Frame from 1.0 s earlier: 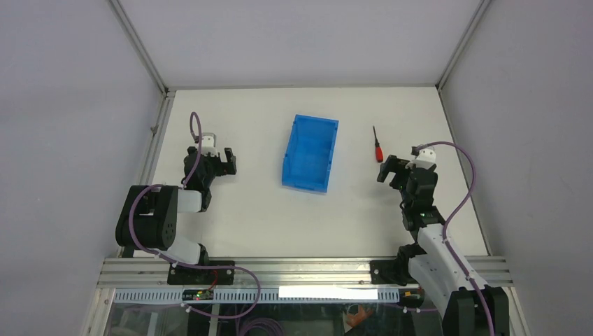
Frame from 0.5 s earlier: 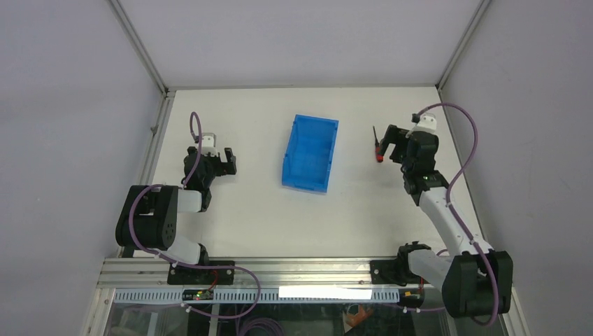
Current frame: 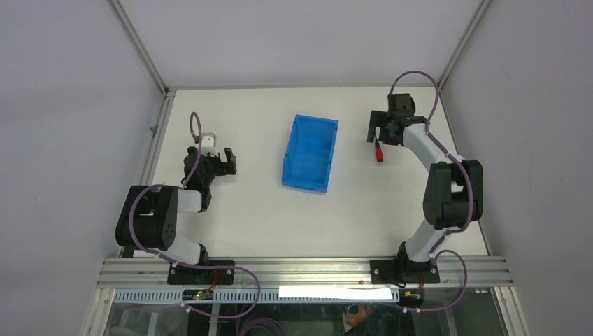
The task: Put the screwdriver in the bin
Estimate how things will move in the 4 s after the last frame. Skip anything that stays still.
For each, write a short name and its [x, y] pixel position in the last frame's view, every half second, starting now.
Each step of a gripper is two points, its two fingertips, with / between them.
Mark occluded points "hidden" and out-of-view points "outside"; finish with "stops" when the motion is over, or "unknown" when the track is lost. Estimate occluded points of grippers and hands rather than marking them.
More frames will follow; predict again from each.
red-handled screwdriver: [377, 145] [377, 145] [378, 140] [374, 114] [320, 121] [310, 150] [309, 158] stops
robot's right gripper: [372, 140]/[397, 143] [375, 154]/[387, 155] [381, 151]/[385, 152] [375, 123]/[380, 123] [320, 130]/[325, 129] [311, 159]/[315, 158] [311, 168]/[316, 167] [302, 151]/[315, 147] [357, 128]/[387, 129]

